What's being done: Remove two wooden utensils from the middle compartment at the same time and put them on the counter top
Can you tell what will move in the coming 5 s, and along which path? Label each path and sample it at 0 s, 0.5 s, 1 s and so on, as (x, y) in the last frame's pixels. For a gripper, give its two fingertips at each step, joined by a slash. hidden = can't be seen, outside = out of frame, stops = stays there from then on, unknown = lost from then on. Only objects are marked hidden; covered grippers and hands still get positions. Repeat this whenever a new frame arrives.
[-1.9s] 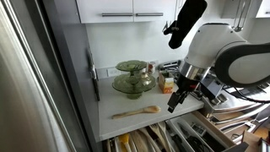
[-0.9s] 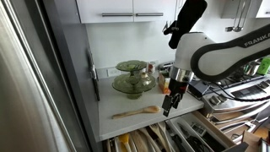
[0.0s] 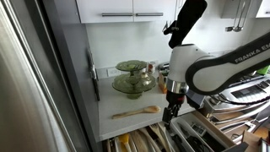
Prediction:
gripper: (174, 116)/(167, 126) (173, 127)/(166, 138) (171, 126)/(164, 137) (167, 133)/(160, 143) (169, 137)/(160, 146) (169, 139)/(158, 146) (168, 141)/(161, 144) (168, 140)/(161, 144) (167, 141)/(162, 143) (167, 141)/(162, 143) (164, 143)/(161, 145)

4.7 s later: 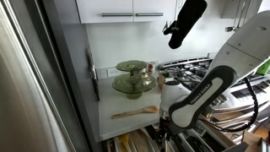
wooden fork: (162, 139) (161, 141) (161, 141) (159, 139) (158, 140) (157, 141) stops
pale wooden spoon: (164, 138) (162, 141) (162, 141) (160, 142) (160, 143) (160, 143) (159, 142) stops
gripper: (167, 140)/(160, 143) (163, 145)/(162, 145) (166, 144)/(160, 148) (166, 138)/(153, 144) (164, 142)/(155, 145) (161, 144)/(158, 145) (163, 144)/(157, 145) (166, 139)/(155, 145) (161, 140)/(154, 144) (161, 140)/(155, 144) (161, 141)/(156, 144)

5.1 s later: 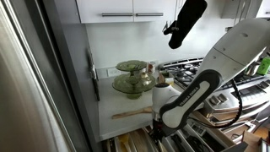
wooden fork: (156, 141) (156, 142) (156, 143) (161, 145) (165, 145) (169, 144) (172, 141) (164, 128) (160, 107) (158, 103) (161, 104)
pale wooden spoon: (158, 141) (155, 141) (154, 142) (159, 144) (163, 144) (166, 143) (167, 139) (162, 123) (159, 103) (159, 100) (161, 102)
gripper: (160, 142)/(157, 144) (158, 142)/(155, 143) (155, 138)/(152, 138) (164, 145)/(160, 144) (167, 145)/(163, 143) (175, 143)/(171, 140) (177, 139)/(172, 137) (172, 122)/(168, 119) (168, 105)/(165, 102) (166, 102)/(163, 99) (167, 103)/(164, 101)

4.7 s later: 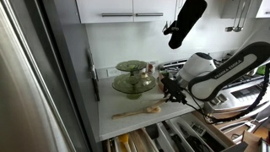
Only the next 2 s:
pale wooden spoon: (159, 100) (163, 103) (164, 103) stops
gripper: (166, 102)/(164, 99) (166, 105)/(164, 102) (170, 103)/(163, 95) (185, 106)/(173, 97) (198, 106)/(181, 100)

